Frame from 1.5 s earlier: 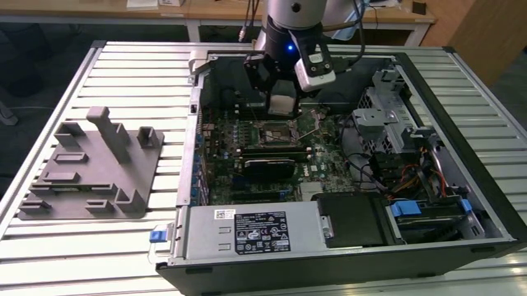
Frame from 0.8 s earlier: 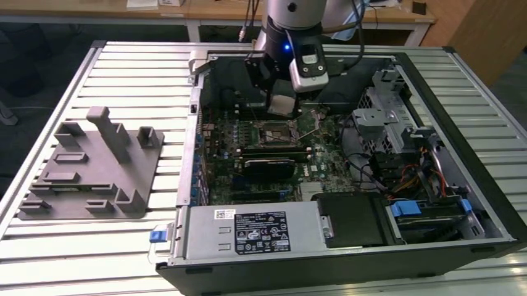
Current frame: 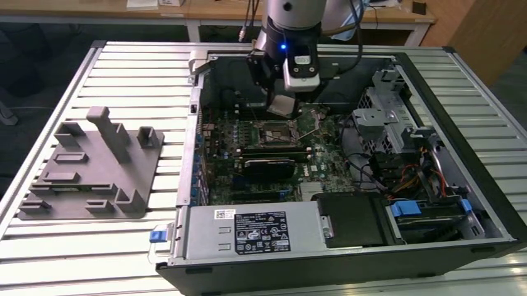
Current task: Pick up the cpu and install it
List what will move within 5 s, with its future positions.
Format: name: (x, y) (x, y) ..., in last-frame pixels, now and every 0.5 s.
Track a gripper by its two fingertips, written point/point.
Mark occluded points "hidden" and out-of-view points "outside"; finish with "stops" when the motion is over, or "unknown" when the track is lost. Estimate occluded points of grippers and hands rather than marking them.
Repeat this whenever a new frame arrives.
gripper: (294, 112)/(272, 104) (294, 113)/(273, 104) (294, 113)/(274, 103) (294, 114)/(275, 103) (293, 115)/(276, 103) (293, 116)/(277, 103) (292, 117)/(278, 103) (292, 118)/(280, 103) (291, 120)/(281, 104) stops

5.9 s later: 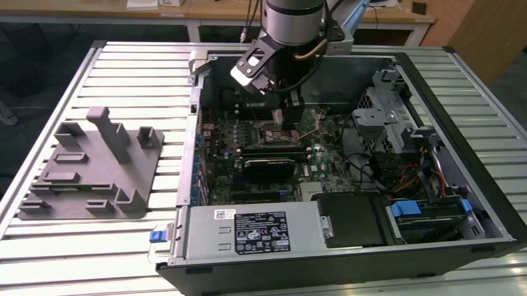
gripper: (287, 128)/(284, 111) (286, 131)/(283, 114) (286, 133)/(283, 117) (286, 135)/(282, 118) (285, 133)/(282, 117) (284, 133)/(281, 117) (283, 134)/(280, 118) stops

